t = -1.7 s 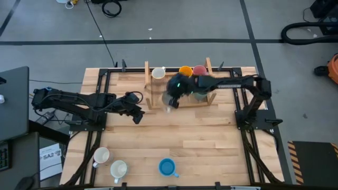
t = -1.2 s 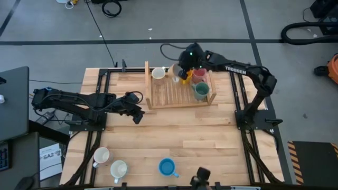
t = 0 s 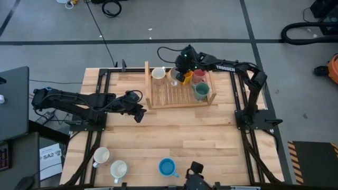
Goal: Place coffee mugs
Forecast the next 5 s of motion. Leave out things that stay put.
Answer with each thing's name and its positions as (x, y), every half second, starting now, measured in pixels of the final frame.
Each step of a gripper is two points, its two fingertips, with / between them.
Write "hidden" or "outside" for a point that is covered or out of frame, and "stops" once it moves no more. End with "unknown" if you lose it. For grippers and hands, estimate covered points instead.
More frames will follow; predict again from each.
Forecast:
robot's left gripper: (143, 107)/(147, 110) (143, 107)/(147, 110) (144, 107)/(147, 110) (144, 106)/(147, 110) (144, 106)/(147, 110) (144, 107)/(147, 110) (144, 107)/(147, 110) (144, 112)/(147, 116) stops
robot's right gripper: (176, 70)/(176, 69) (175, 72)/(175, 71) (175, 73)/(175, 72) (174, 72)/(174, 70) (173, 72)/(175, 68) (171, 68)/(173, 63) (170, 66)/(172, 61) (166, 100)/(166, 95) (172, 139)/(170, 132) (170, 162)/(168, 155) (167, 162)/(166, 156)

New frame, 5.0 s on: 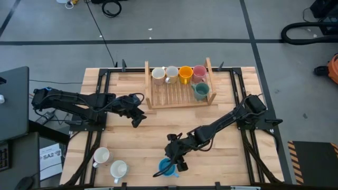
blue mug: (167, 167) (167, 167) (167, 167) (168, 167) (170, 166) (172, 167) (171, 153) (173, 125) (179, 95) (184, 88) (187, 90)
robot's right gripper: (167, 162)/(166, 156) (168, 161)/(167, 154) (168, 161)/(167, 155) (168, 165)/(167, 159) (169, 163)/(169, 158) (169, 160)/(169, 159) (169, 151)/(169, 149) (172, 116)/(173, 115) (183, 89)/(184, 88) (188, 80)/(189, 80) (192, 85)/(192, 84)

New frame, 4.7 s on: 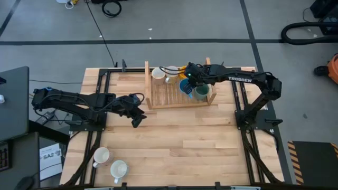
robot's left gripper: (144, 113)/(147, 117) (144, 113)/(147, 117) (144, 113)/(147, 117) (144, 113)/(147, 117) (144, 113)/(147, 117) (144, 113)/(147, 117) (147, 121)/(147, 127) (137, 147)/(136, 152) (121, 160)/(119, 166) stops
robot's right gripper: (190, 82)/(191, 81) (191, 86)/(192, 85) (191, 87)/(192, 86) (190, 88)/(191, 87) (189, 87)/(192, 84) (188, 86)/(192, 82) (180, 84)/(183, 80) (174, 108)/(175, 102) (175, 122)/(175, 116) stops

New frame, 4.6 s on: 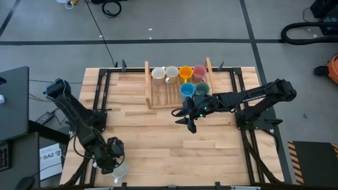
white mug with blue pattern: (119, 170) (121, 170) (123, 169) (134, 159) (151, 141) (160, 115) (162, 95) (161, 87) (161, 86) (159, 90) (159, 92)
robot's left gripper: (119, 158)/(118, 165) (121, 158)/(120, 163) (122, 160)/(122, 161) (133, 160)/(133, 161) (153, 136)/(152, 137) (159, 104)/(159, 105) (158, 84)/(158, 85) (158, 76)/(158, 77) (159, 78)/(160, 79) (158, 83)/(158, 84) (158, 85)/(158, 86)

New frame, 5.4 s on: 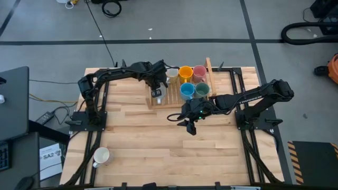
robot's left gripper: (158, 85)/(158, 87) (158, 84)/(159, 88) (158, 83)/(159, 88) (155, 79)/(156, 85) (141, 106)/(141, 112) (123, 134)/(121, 141) (113, 142)/(110, 150) (107, 143)/(105, 149) (109, 147)/(106, 153) (111, 147)/(109, 153) (111, 150)/(111, 150)

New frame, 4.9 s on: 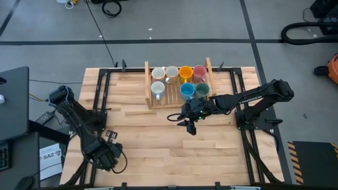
white mug with pinkish pattern: hidden hidden (141, 135) (155, 92) (161, 93) (166, 93) (170, 93) (170, 92) (171, 91) (172, 89) (173, 87)
robot's left gripper: (110, 150)/(110, 151) (119, 148)/(119, 149) (138, 124)/(138, 125) (149, 83)/(149, 84) (164, 80)/(164, 80) (168, 83)/(168, 84) (170, 84)/(169, 85) (170, 83)/(170, 85) (173, 80)/(173, 84) (176, 78)/(176, 82) (170, 78)/(170, 82)

